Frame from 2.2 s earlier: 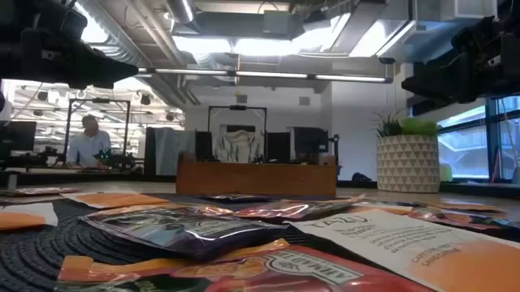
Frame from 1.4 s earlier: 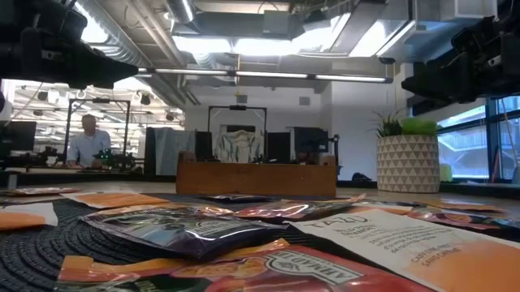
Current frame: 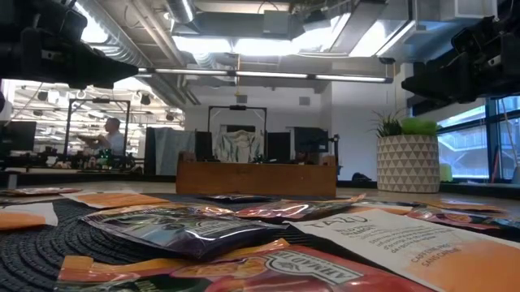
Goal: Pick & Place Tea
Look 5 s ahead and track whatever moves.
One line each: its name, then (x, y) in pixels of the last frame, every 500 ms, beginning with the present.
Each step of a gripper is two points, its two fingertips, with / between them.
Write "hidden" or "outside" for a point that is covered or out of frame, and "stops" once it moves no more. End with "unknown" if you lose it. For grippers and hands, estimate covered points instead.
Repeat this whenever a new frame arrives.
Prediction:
red and orange tea packet: (460, 206) (460, 206) (460, 206) (460, 206) (460, 206) (460, 206) (460, 206) (460, 206) (457, 205) (451, 203) (446, 201)
robot's left gripper: (137, 71)/(137, 71) (137, 71)/(137, 71) (137, 71)/(137, 71) (137, 71)/(137, 71) (137, 71)/(137, 71) (137, 29)/(137, 28) (137, 26)/(136, 25) (137, 27)/(136, 25) (139, 35)/(138, 33) (139, 40)/(138, 39) (139, 40)/(138, 39)
robot's right gripper: (404, 85)/(401, 87) (404, 85)/(401, 87) (404, 85)/(401, 87) (404, 65)/(401, 69) (379, 66)/(380, 69) (377, 97)/(379, 102) (401, 139)/(407, 145) (425, 136)/(425, 149) (428, 185)/(417, 185) (432, 215)/(423, 213) (424, 216)/(421, 214)

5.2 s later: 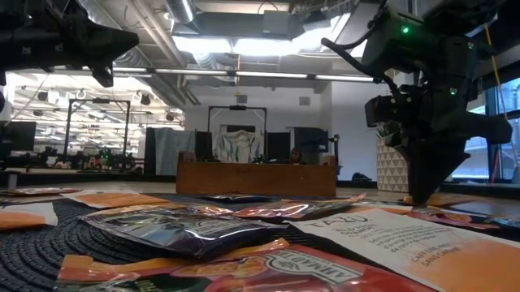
robot's left gripper: (139, 40)/(138, 39) (134, 19)/(133, 17) (156, 12)/(155, 11) outside outside outside outside outside outside outside outside
robot's right gripper: (422, 215)/(420, 214) (419, 199)/(418, 199) (325, 29)/(325, 29) outside outside outside outside outside outside outside outside

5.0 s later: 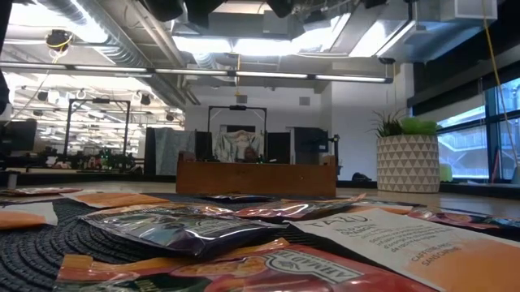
red and orange tea packet: hidden hidden hidden hidden hidden hidden (296, 1) (276, 2) (266, 3) stops
robot's left gripper: outside outside outside outside outside outside outside (278, 1)/(278, 2) (265, 6)/(265, 6) stops

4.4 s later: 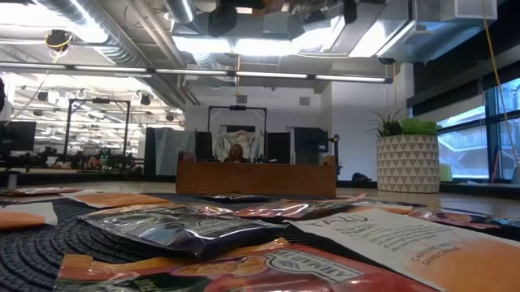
red and orange tea packet: (263, 2) (264, 2) (264, 2) (264, 1) (262, 0) (287, 14) (300, 44) (295, 65) (291, 67) stops
robot's left gripper: (264, 6)/(264, 6) (265, 5)/(265, 5) (265, 5)/(265, 5) (265, 4)/(265, 6) outside/(266, 8) outside (257, 12)/(260, 3) (276, 67)/(281, 59) (289, 65)/(294, 54) (290, 63)/(293, 57) (288, 63)/(288, 62)
robot's right gripper: outside outside outside outside outside outside (316, 41)/(316, 41) (307, 57)/(307, 57) (305, 53)/(305, 53) (305, 53)/(305, 53) (317, 51)/(316, 52)

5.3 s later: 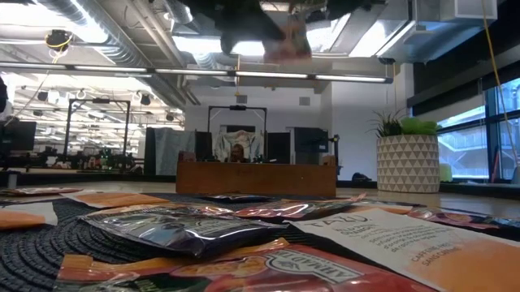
red and orange tea packet: (287, 42) hidden hidden hidden hidden (310, 81) (301, 133) (301, 156) (303, 164) stops
robot's left gripper: (284, 36)/(285, 35) outside outside outside outside (253, 27)/(253, 14) (251, 28)/(252, 13) (251, 29)/(251, 15) (250, 34)/(252, 20) (251, 32)/(252, 19) (251, 27)/(251, 13)
robot's right gripper: (330, 9)/(331, 19) outside outside outside outside (317, 76)/(317, 76) (306, 124)/(306, 124) (304, 146)/(304, 146) (310, 145)/(311, 145) (332, 90)/(333, 95) (416, 89)/(415, 98)

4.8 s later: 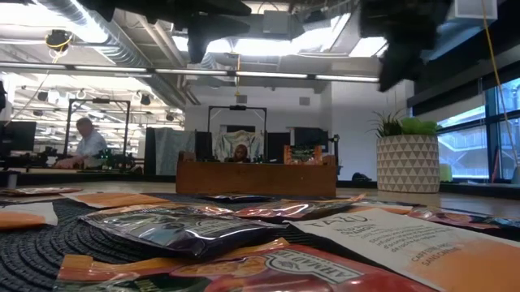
robot's left gripper: (251, 27)/(251, 12) (252, 18)/(251, 4) (274, 56)/(271, 41) (320, 99)/(318, 87) (347, 128)/(349, 119) (344, 143)/(347, 138) (343, 159)/(347, 155) (342, 159)/(346, 156) (334, 193)/(339, 193) (334, 192)/(340, 191) (333, 213)/(341, 213)
robot's right gripper: (385, 85)/(385, 92) (405, 91)/(405, 103) (384, 121)/(388, 131) (391, 147)/(396, 156) (386, 148)/(393, 157) (386, 148)/(393, 157) (385, 148)/(393, 157) (385, 147)/(397, 161) (381, 146)/(394, 160) (377, 145)/(390, 159) (379, 147)/(395, 161)

